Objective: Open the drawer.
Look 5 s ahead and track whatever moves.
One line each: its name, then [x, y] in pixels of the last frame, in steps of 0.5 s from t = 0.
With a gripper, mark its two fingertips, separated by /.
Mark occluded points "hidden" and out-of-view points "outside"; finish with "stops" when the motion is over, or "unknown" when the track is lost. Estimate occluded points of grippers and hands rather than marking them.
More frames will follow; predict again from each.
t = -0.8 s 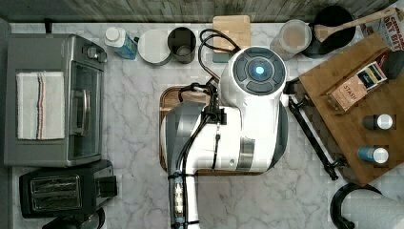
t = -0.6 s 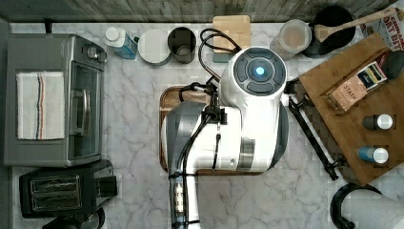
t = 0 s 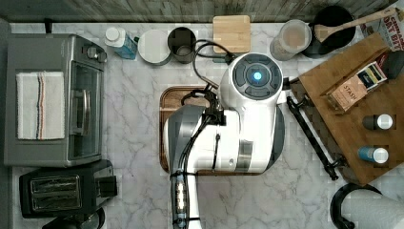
wooden drawer with black handle: [356, 111] [356, 111] [356, 111] [356, 111] [356, 111] [356, 111] [356, 111] [356, 111] [356, 111] [355, 111] [349, 115]
gripper: [245, 116]/[216, 100] [256, 129]/[226, 131] [281, 131]/[253, 137] [305, 129]/[277, 141] [319, 138]/[293, 151] [322, 145]/[296, 157] [323, 142]/[298, 153] [324, 137]/[300, 148] [322, 136]/[298, 148] [317, 133]/[294, 144] [309, 139]/[287, 151]

